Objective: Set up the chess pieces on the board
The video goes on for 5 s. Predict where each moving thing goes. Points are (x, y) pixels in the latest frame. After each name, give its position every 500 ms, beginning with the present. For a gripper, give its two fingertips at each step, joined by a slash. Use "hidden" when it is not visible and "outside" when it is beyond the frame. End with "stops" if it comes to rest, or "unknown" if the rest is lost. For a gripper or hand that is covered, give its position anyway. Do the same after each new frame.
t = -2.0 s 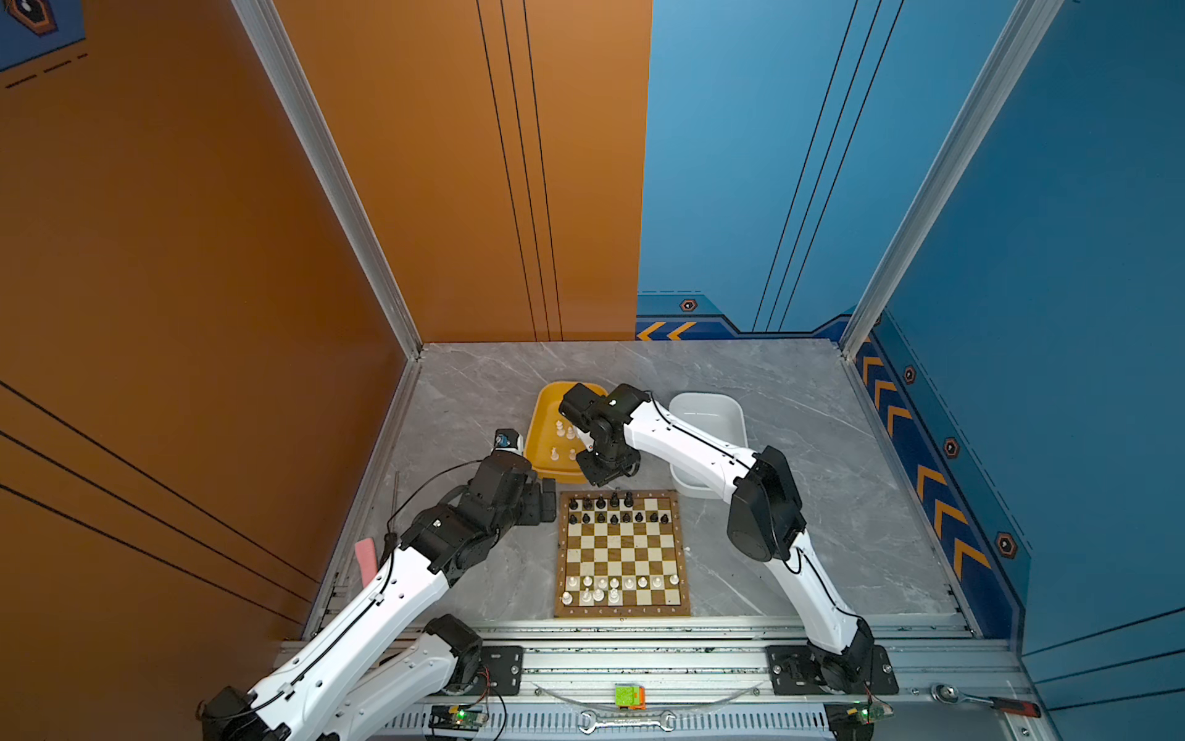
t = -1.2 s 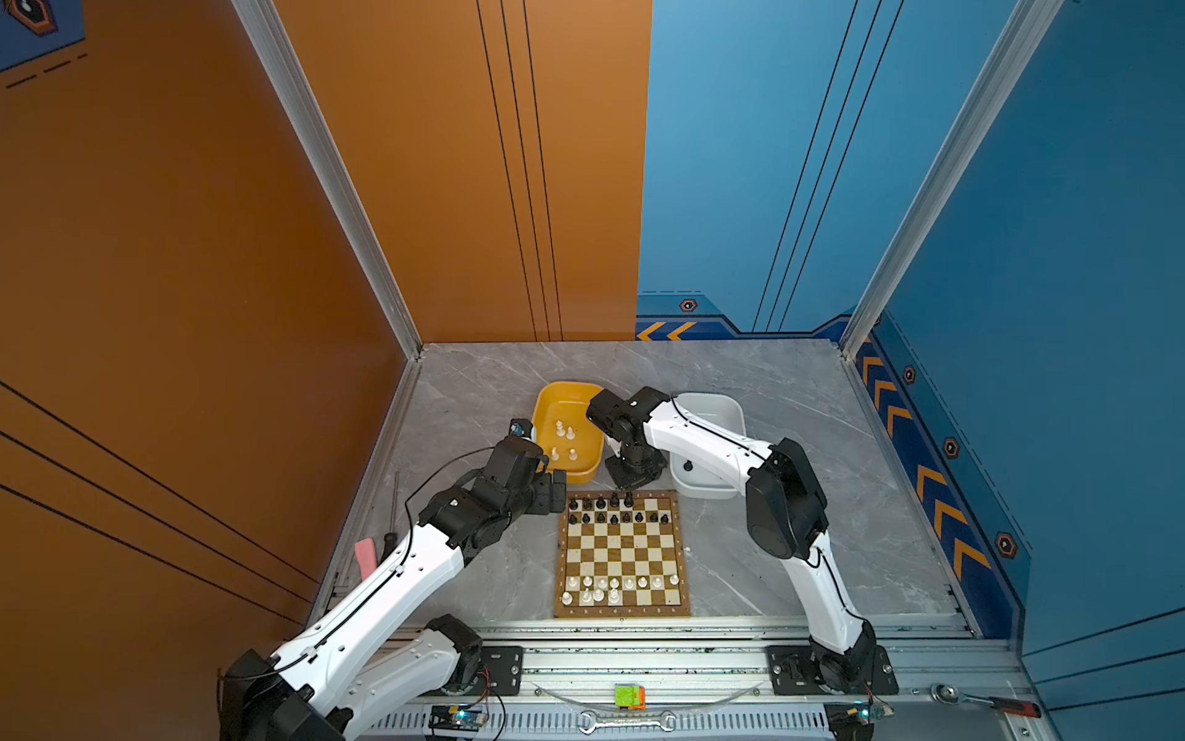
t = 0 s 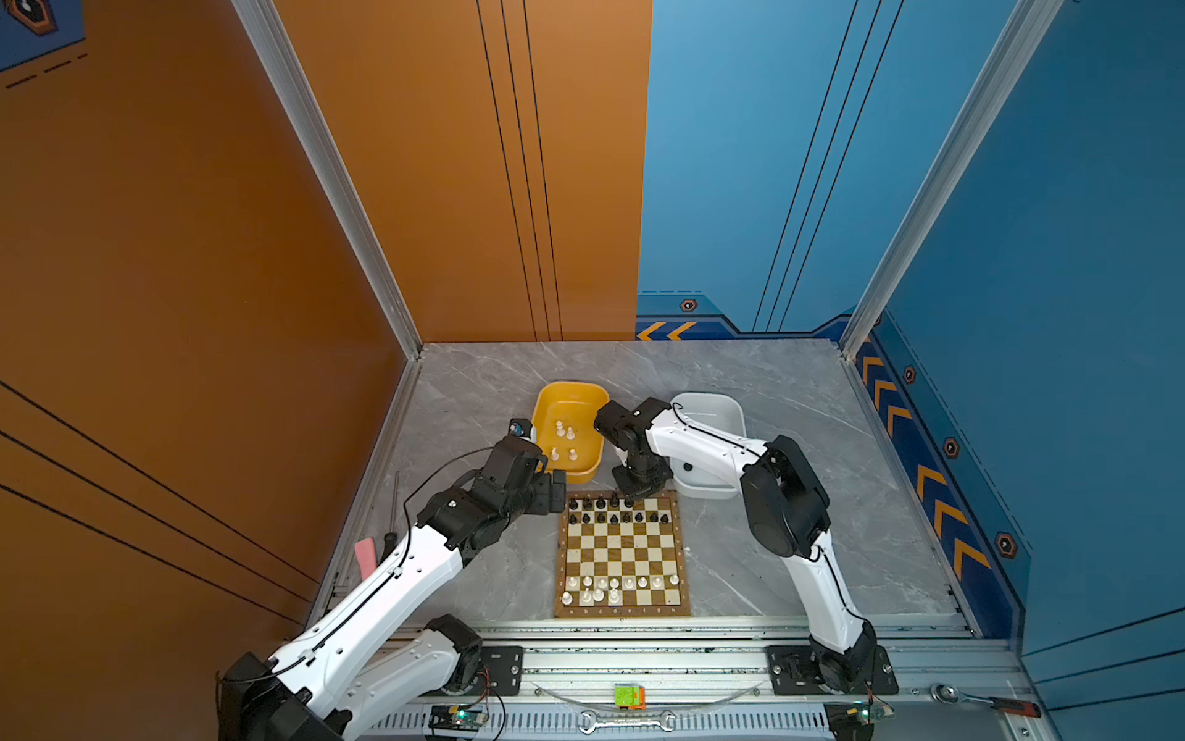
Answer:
black chess piece: (689, 465) (689, 465) (689, 465) (689, 465) (689, 465) (689, 465) (688, 465) (687, 466) (687, 448) (652, 467) (643, 500)
robot's left gripper: (514, 478)/(562, 480) (513, 477)/(561, 479) (513, 477)/(561, 480) (566, 444)/(613, 453) (612, 431)/(656, 446) (612, 423)/(655, 437) (608, 421)/(651, 435) (602, 426)/(646, 439) (588, 437)/(632, 450) (549, 465)/(595, 474) (530, 472)/(578, 479)
robot's right gripper: (637, 499)/(645, 495) (632, 502)/(640, 498) (647, 475)/(656, 472) (683, 440)/(692, 438) (687, 449)/(696, 448) (687, 458)/(694, 458) (686, 461)/(693, 460) (686, 468)/(690, 467) (686, 448)/(690, 447) (654, 463)/(659, 462) (654, 502)/(658, 500)

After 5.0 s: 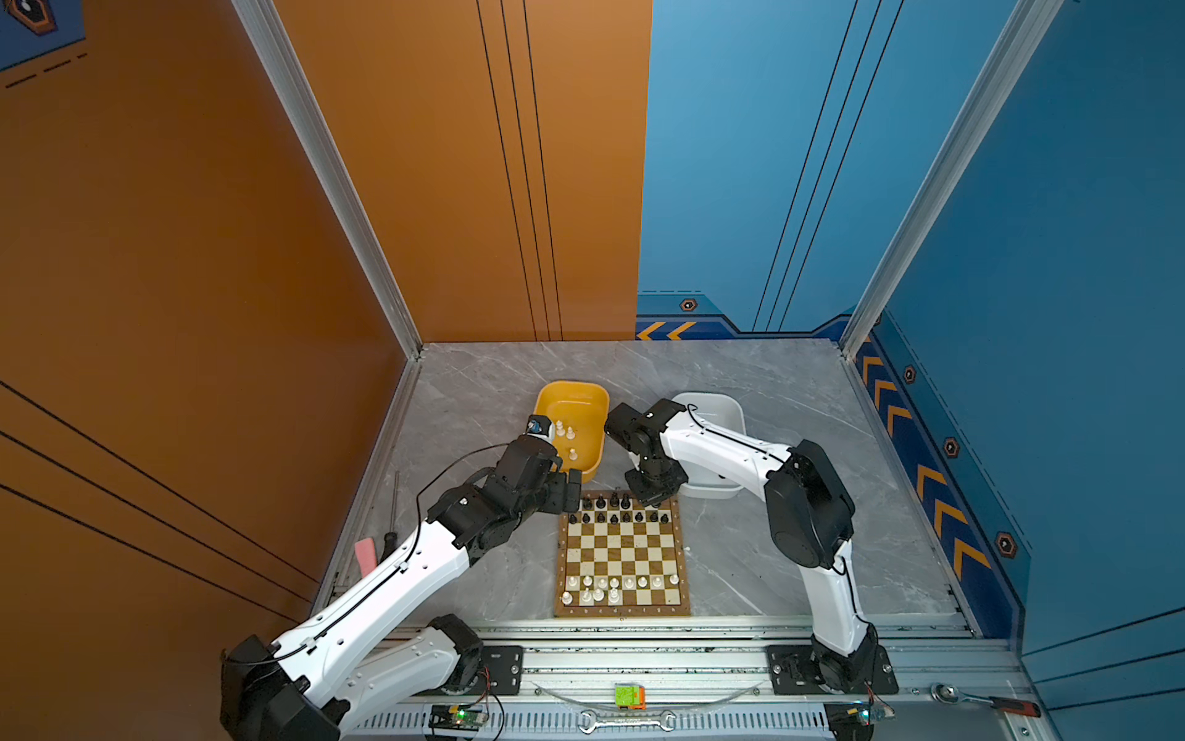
robot's right gripper: (654, 502)/(658, 500) (647, 503)/(650, 501) (643, 503)/(647, 501) (635, 501)/(639, 499) (635, 501)/(639, 499) (635, 502)/(639, 500) (634, 503)/(642, 500) (636, 499)/(646, 496) (632, 480)/(644, 476) stops

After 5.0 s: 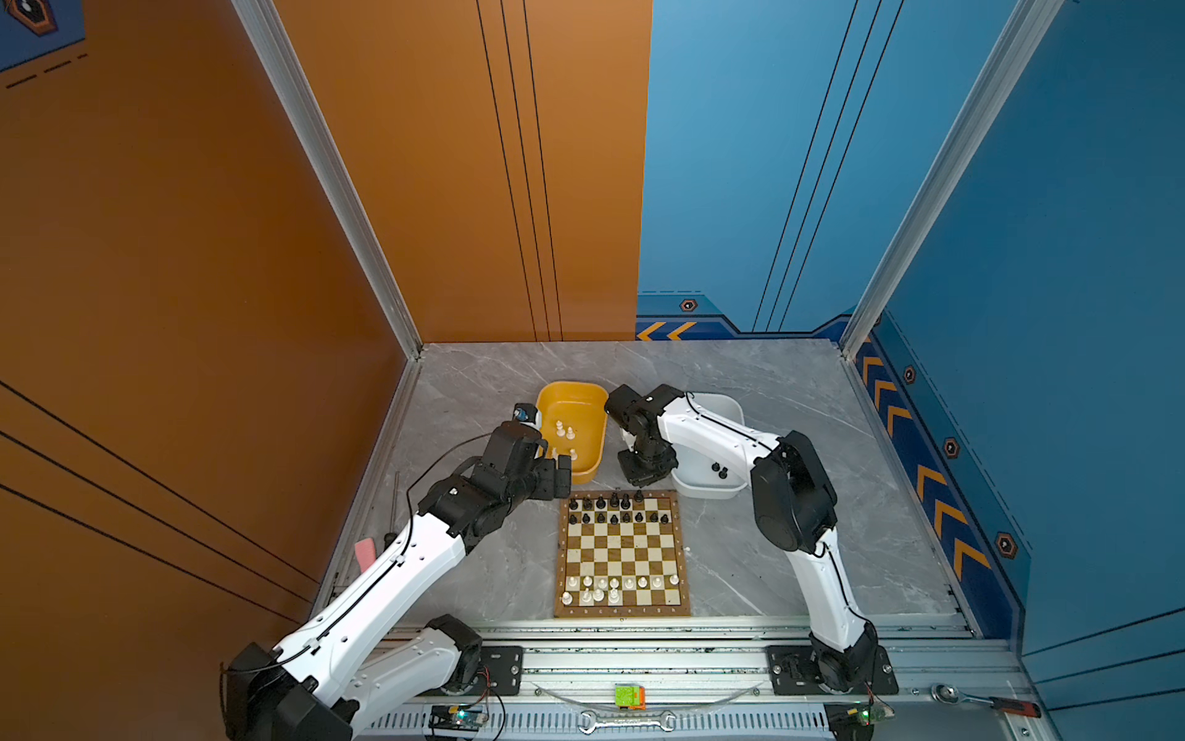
white plastic tray: (709, 445) (709, 445) (709, 445) (709, 445) (709, 445) (709, 445) (716, 445) (730, 445) stops
black chess piece: (715, 465) (715, 465) (715, 465) (715, 465) (715, 465) (715, 465) (721, 464) (733, 463) stops
black chess piece: (724, 472) (724, 472) (724, 472) (724, 472) (724, 472) (724, 472) (730, 472) (743, 471) stops
robot's left gripper: (522, 462)/(570, 465) (522, 465)/(570, 468) (523, 466)/(571, 469) (521, 467)/(569, 469) (519, 469)/(567, 471) (518, 472)/(566, 473) (518, 470)/(566, 473) (541, 447)/(587, 453) (595, 422)/(639, 436) (616, 411)/(660, 425) (618, 412)/(661, 427)
robot's right gripper: (640, 485)/(646, 483) (642, 493)/(649, 491) (642, 489)/(648, 487) (633, 481)/(639, 479) (632, 489)/(638, 487) (634, 496)/(640, 494) (631, 482)/(639, 479) (671, 443)/(682, 442) (704, 434)/(717, 434) (734, 456)/(749, 456) (734, 457)/(746, 457)

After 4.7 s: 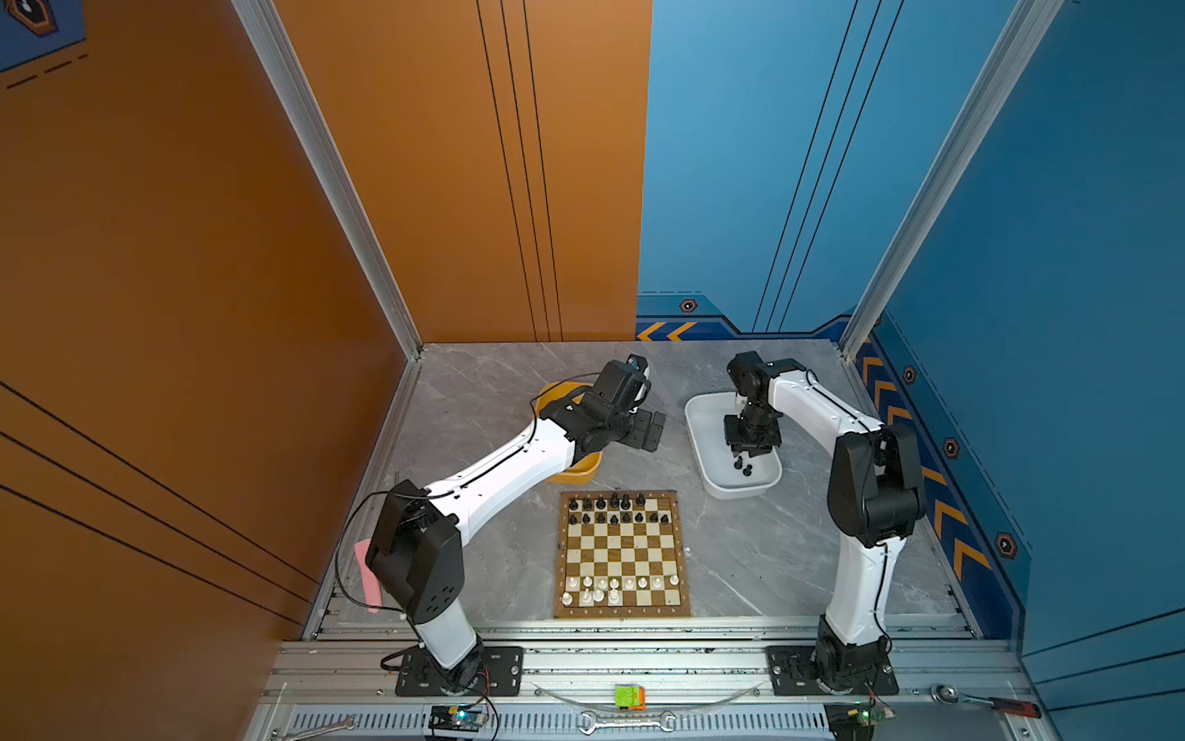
black chess piece: (739, 463) (739, 463) (738, 462) (732, 456) (698, 461) (667, 484) (654, 498) stops
robot's left gripper: (618, 412)/(661, 427) (618, 412)/(661, 427) (619, 410)/(663, 425) (619, 412)/(662, 426) (579, 434)/(624, 447) (531, 462)/(579, 469) (518, 469)/(567, 473) stops
robot's right gripper: (735, 454)/(750, 455) (733, 459)/(745, 459) (735, 459)/(741, 460) (733, 456)/(735, 456) (698, 449)/(700, 449) (664, 481)/(666, 481) (652, 497)/(654, 496) (649, 499)/(651, 499) (650, 497)/(652, 496) (647, 496)/(656, 494) (655, 471)/(666, 469)

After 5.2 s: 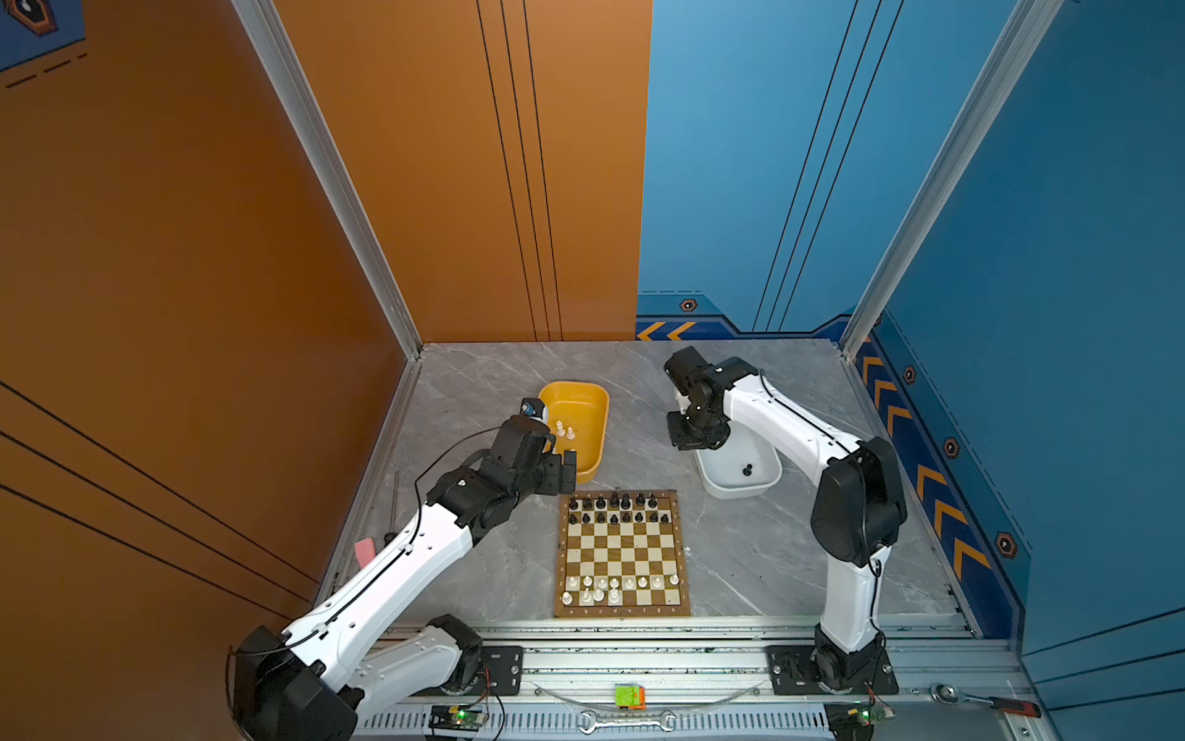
black chess piece: (748, 471) (748, 471) (748, 471) (748, 471) (748, 470) (746, 469) (711, 465) (676, 485) (665, 498) stops
robot's left gripper: (526, 457)/(574, 462) (609, 422)/(654, 436) (632, 415)/(677, 432) (630, 419)/(674, 437) (630, 418)/(673, 436) (626, 417)/(670, 434) (569, 432)/(615, 445) (533, 451)/(581, 458) stops
robot's right gripper: (679, 447)/(691, 447) (739, 450)/(751, 450) (747, 461)/(761, 462) (743, 463)/(755, 464) (743, 465)/(752, 466) (745, 467)/(749, 467) (700, 447)/(704, 447) (672, 479)/(675, 478) (663, 504)/(668, 503) stops

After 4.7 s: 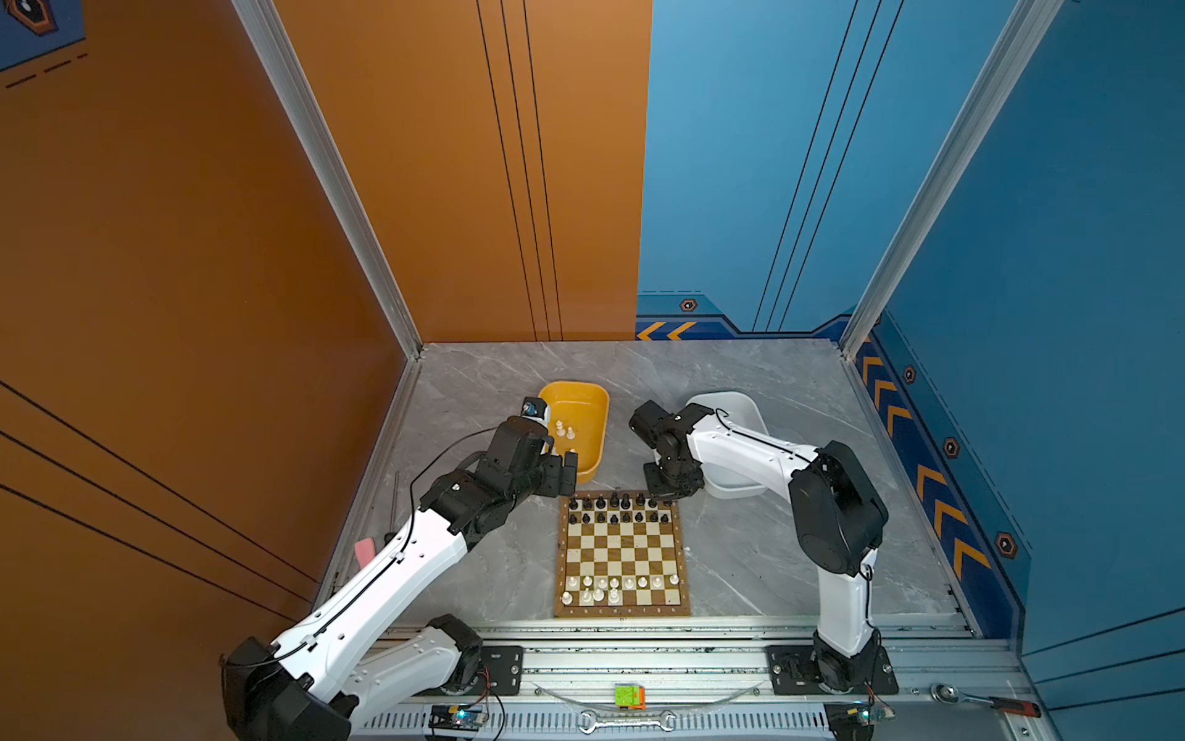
white plastic tray: (733, 445) (733, 445) (733, 445) (733, 445) (733, 445) (733, 445) (733, 445) (730, 445) (727, 436) (729, 421) (729, 421)
robot's left gripper: (526, 455)/(575, 461) (527, 455)/(575, 462) (526, 455)/(574, 461) (524, 453)/(572, 458) (532, 431)/(579, 435) (533, 432)/(581, 433) (522, 440)/(568, 439) (516, 433)/(562, 429) (501, 433)/(546, 426) (495, 443)/(538, 435) (499, 457)/(537, 449)
robot's right gripper: (666, 498)/(669, 497) (664, 501)/(668, 500) (657, 495)/(667, 493) (657, 478)/(675, 475) (669, 428)/(690, 426) (681, 420)/(701, 419) (688, 430)/(707, 428) (693, 448)/(709, 448) (703, 422)/(718, 425) (735, 401)/(752, 406) (711, 373)/(731, 376)

